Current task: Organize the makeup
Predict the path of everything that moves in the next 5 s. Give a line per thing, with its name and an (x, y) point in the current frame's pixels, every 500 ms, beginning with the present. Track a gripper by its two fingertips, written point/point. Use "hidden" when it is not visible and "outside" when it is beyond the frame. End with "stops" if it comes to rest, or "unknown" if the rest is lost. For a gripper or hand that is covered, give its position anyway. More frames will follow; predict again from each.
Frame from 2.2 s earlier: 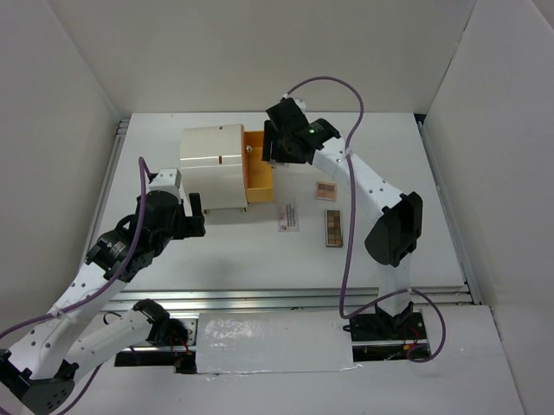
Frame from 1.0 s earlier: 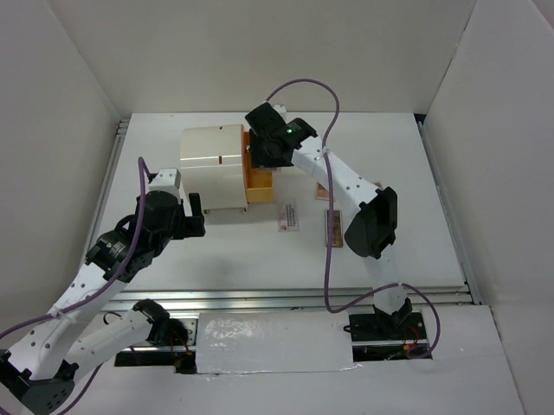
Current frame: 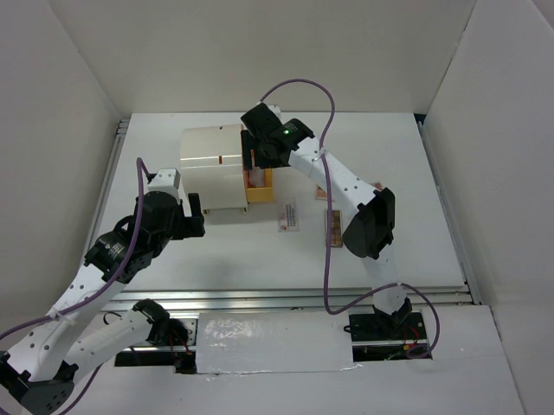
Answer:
clear eyelash case: (287, 216) (287, 216) (287, 216) (287, 216) (289, 216) (295, 216) (297, 191) (279, 165) (274, 161) (267, 161) (260, 168)
robot's right gripper: (252, 167)/(278, 165) (281, 190)/(310, 191) (279, 220)/(305, 219) (276, 217)/(301, 217) (279, 220)/(303, 220) (287, 220)/(305, 221) (290, 199)/(309, 202) (267, 163)/(288, 165) (265, 162)/(286, 163) (256, 165)/(277, 165) (250, 166)/(276, 166)

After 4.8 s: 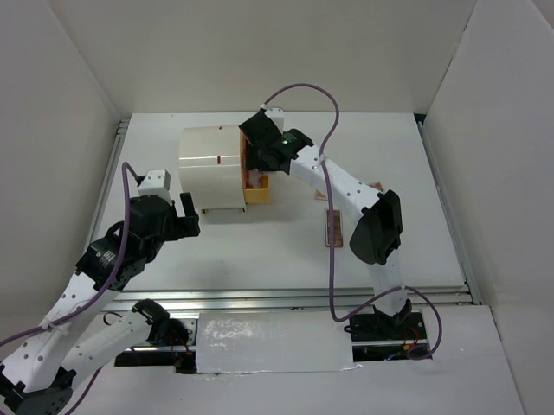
clear eyelash case: (262, 162) (257, 174) (257, 175) (257, 175) (257, 175) (256, 175) (250, 175) (244, 176) hidden hidden hidden
yellow drawer: (255, 167) (255, 167) (255, 167) (255, 167) (255, 167) (254, 167) (248, 167) (241, 168) (232, 169) stops
robot's left gripper: (164, 217)/(197, 215) (164, 217)/(197, 215) (164, 217)/(197, 215) (167, 177)/(201, 171) (191, 133)/(222, 132) stops
robot's right gripper: (254, 165)/(275, 165) (249, 166)/(275, 166) (280, 175)/(310, 180) (293, 170)/(305, 172) (287, 162)/(300, 164) (278, 171)/(291, 172) (266, 162)/(278, 164) (256, 163)/(268, 165) (247, 165)/(258, 169) (254, 177)/(262, 183) (250, 179)/(257, 185)

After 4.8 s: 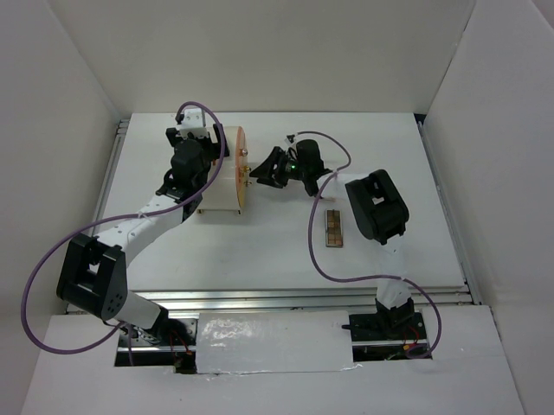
grey-green drawer: (231, 179) (231, 179) (231, 179) (235, 178) (244, 178) (256, 178) (260, 179) stops
robot's left gripper: (191, 135)/(220, 132) (191, 135)/(220, 132) (191, 135)/(220, 132) (189, 135)/(219, 131) (188, 135)/(218, 130) (187, 135)/(217, 130) (187, 135)/(217, 130) (190, 134)/(220, 129) (179, 133)/(211, 125) (163, 183)/(195, 179) (163, 187)/(196, 185)
robot's right gripper: (250, 175)/(257, 180) (249, 178)/(255, 184) (247, 182)/(250, 185) (250, 182)/(252, 185) (262, 181)/(264, 183) (275, 180)/(277, 182) (279, 180)/(283, 185) (299, 154)/(315, 167) (317, 187)/(341, 195) (316, 184)/(339, 189) (315, 193)/(335, 196)

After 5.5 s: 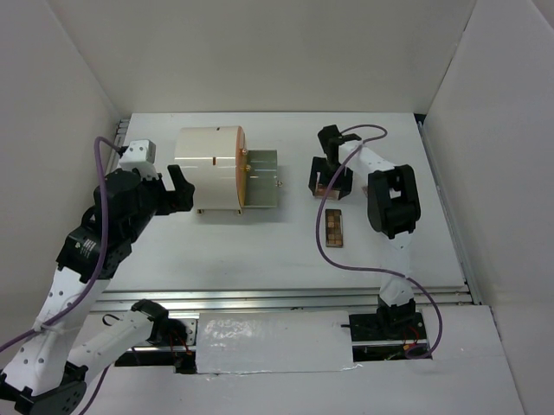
small square peach palette: (327, 190) (325, 189) (325, 189) (323, 189) (295, 172) (272, 160) (262, 180) (257, 189) stops
long brown eyeshadow palette: (334, 228) (334, 228) (334, 228) (334, 228) (334, 228) (334, 228) (334, 228) (334, 228) (334, 228) (334, 228) (317, 211)
robot's left gripper: (159, 187)/(192, 186) (154, 187)/(188, 186) (154, 189)/(188, 188) (152, 190)/(186, 189) (146, 197)/(180, 193) (146, 197)/(180, 194) (147, 197)/(181, 194) (148, 197)/(181, 194) (152, 197)/(185, 195) stops
robot's right gripper: (316, 195)/(338, 198) (316, 193)/(334, 196) (315, 196)/(335, 197) (315, 197)/(334, 198) (277, 176)/(297, 177) (257, 163)/(277, 165) (252, 167)/(275, 169) (284, 187)/(310, 190) (326, 222)/(352, 227) (322, 231)/(345, 234) (323, 231)/(338, 234)

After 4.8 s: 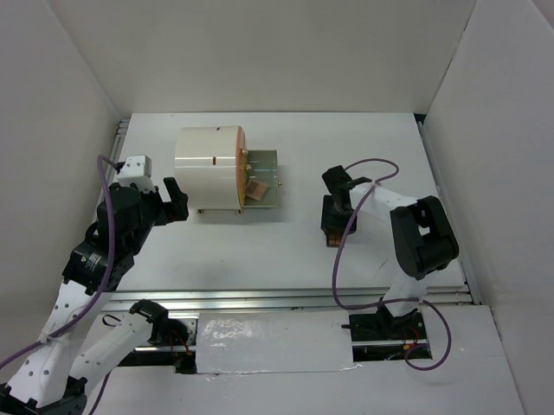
long brown eyeshadow palette: (334, 228) (296, 190) (268, 170) (263, 185) stops
clear palette with round pans: hidden hidden hidden hidden (375, 192) (375, 192) (373, 190) (372, 190) (370, 190) (310, 170) (262, 163)
robot's left gripper: (152, 197)/(185, 195) (152, 197)/(186, 195) (152, 197)/(185, 195) (152, 197)/(185, 195) (153, 197)/(186, 195) (158, 195)/(191, 194) stops
robot's right gripper: (327, 232)/(343, 234) (302, 217)/(318, 218) (258, 169)/(273, 172) (251, 172)/(276, 178) (354, 160)/(379, 169) (367, 190)/(392, 195) (361, 189)/(385, 193) (362, 194)/(383, 195) (361, 194)/(380, 196) (274, 166)/(293, 168) (254, 161)/(270, 166)

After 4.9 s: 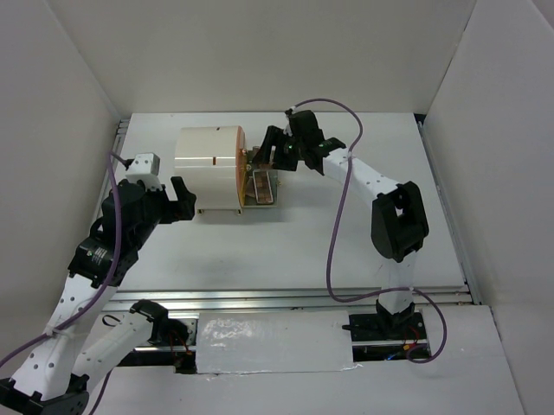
grey-green drawer: (261, 179) (261, 179) (261, 179) (261, 179) (260, 179) (256, 181) (244, 180) (232, 180) stops
clear palette with round pans: (262, 158) (263, 185) (263, 185) (263, 185) (263, 185) (260, 188) hidden hidden hidden hidden hidden
robot's left gripper: (162, 196)/(194, 195) (160, 195)/(192, 193) (148, 151)/(180, 138) (151, 133)/(178, 124) (171, 137)/(194, 131) (168, 144)/(193, 135) (171, 144)/(196, 136) (172, 146)/(197, 137) (167, 148)/(194, 138) (126, 135)/(159, 122) (104, 222)/(138, 208)
robot's right gripper: (254, 161)/(271, 166) (251, 161)/(273, 168) (298, 161)/(298, 161) (301, 173)/(301, 173) (290, 182)/(290, 182) (276, 182)/(276, 182) (264, 178)/(264, 178) (248, 176)/(248, 176) (258, 180)/(263, 183) (325, 130)/(353, 137) (392, 198)/(423, 200)

